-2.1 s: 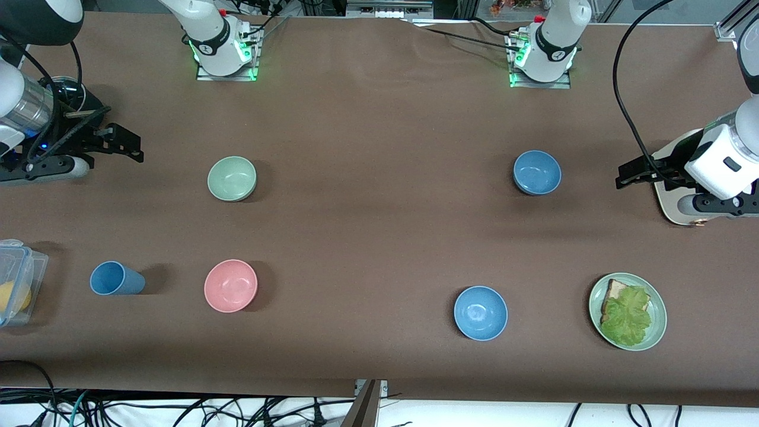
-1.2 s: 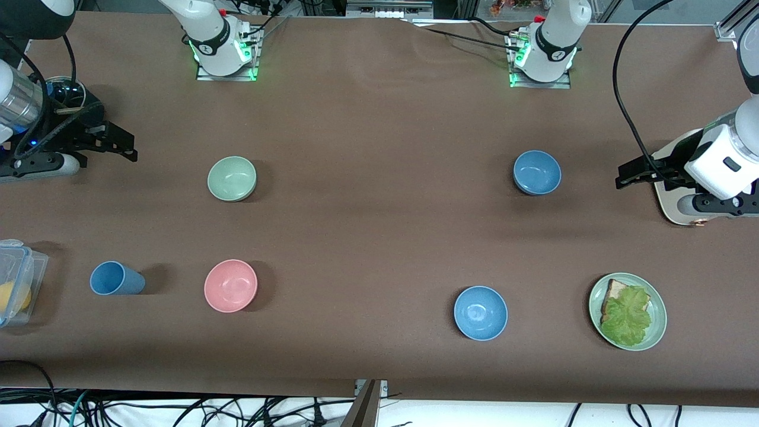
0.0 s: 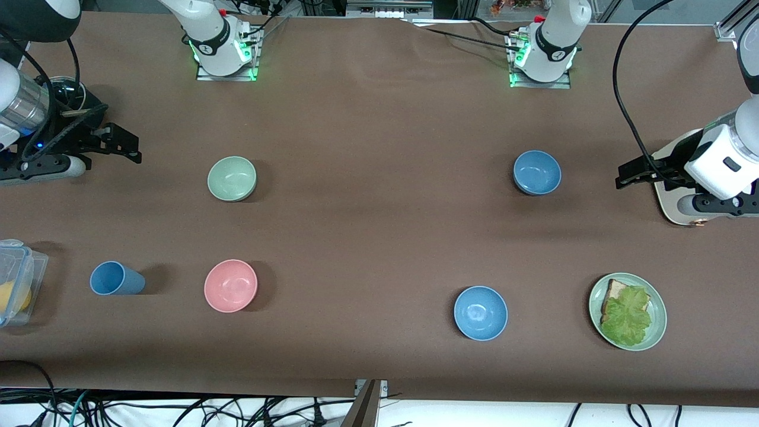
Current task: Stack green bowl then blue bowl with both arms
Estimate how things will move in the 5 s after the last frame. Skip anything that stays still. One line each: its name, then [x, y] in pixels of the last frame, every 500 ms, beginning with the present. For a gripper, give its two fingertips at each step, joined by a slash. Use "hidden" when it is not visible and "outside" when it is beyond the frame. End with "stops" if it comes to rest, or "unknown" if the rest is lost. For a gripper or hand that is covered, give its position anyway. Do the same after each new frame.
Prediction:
green bowl: [231, 179] [231, 179] [231, 179] [231, 179] [231, 179] [231, 179] [231, 179] [231, 179] [236, 183] [279, 196] [317, 200]
robot's left gripper: [618, 184]/[663, 185] [618, 184]/[663, 185] [618, 184]/[662, 185] [618, 184]/[662, 185] [612, 183]/[656, 185] [613, 184]/[657, 185] [620, 184]/[665, 185] [606, 180]/[648, 181] [586, 183]/[623, 184] [581, 181]/[615, 184] [573, 180]/[605, 184]
robot's right gripper: [93, 165]/[138, 159] [89, 165]/[135, 159] [85, 165]/[130, 160] [82, 163]/[127, 159] [99, 163]/[141, 160] [140, 170]/[176, 168] [182, 181]/[213, 178] [206, 187]/[227, 185] [215, 188]/[217, 188] [246, 198]/[248, 198] [341, 199]/[343, 199]

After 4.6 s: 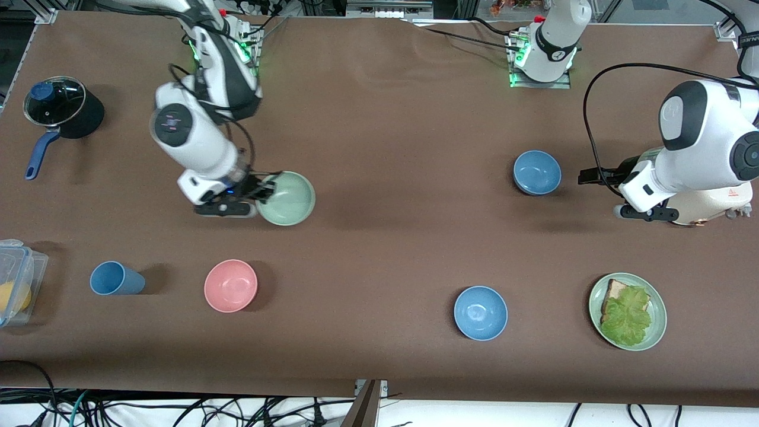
green bowl: [286, 198] [323, 201] [360, 203] [375, 204] stops
blue bowl: [537, 173] [537, 173] [537, 173] [537, 173] [537, 174] [534, 176] [516, 185] [442, 188] [392, 193] [378, 193] [375, 200]
robot's left gripper: [580, 180]/[614, 183] [573, 179]/[603, 183] [565, 179]/[592, 183] [558, 181]/[584, 184] [551, 178]/[571, 182] [551, 180]/[553, 180] [532, 191]/[533, 191] [459, 194]/[461, 194] [414, 197]/[416, 197] [400, 194]/[402, 194] [395, 195]/[397, 195]
robot's right gripper: [259, 200]/[261, 200] [347, 199]/[350, 199] [351, 202]/[358, 205] [297, 212]/[326, 221] [223, 210]/[258, 219] [147, 177]/[185, 182] [111, 168]/[151, 170] [91, 162]/[134, 164] [89, 162]/[133, 164] [80, 163]/[126, 163] [81, 163]/[127, 163]

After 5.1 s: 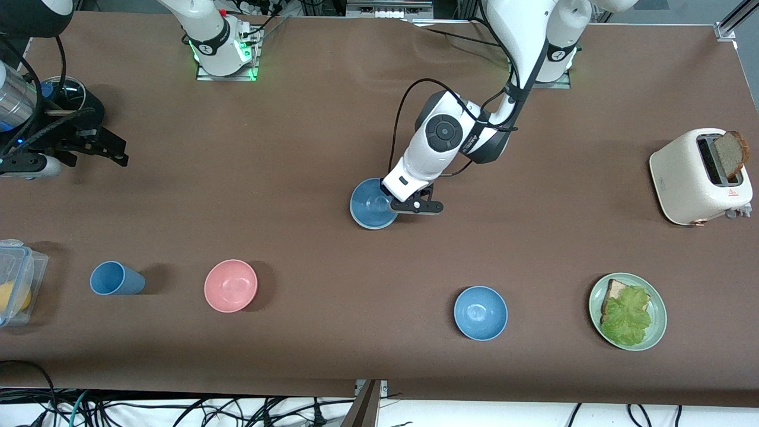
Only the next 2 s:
robot's left gripper: [393, 197]/[400, 197] [396, 207]/[427, 207] [485, 212]/[523, 211] [607, 196]/[648, 196] [622, 177]/[666, 179]

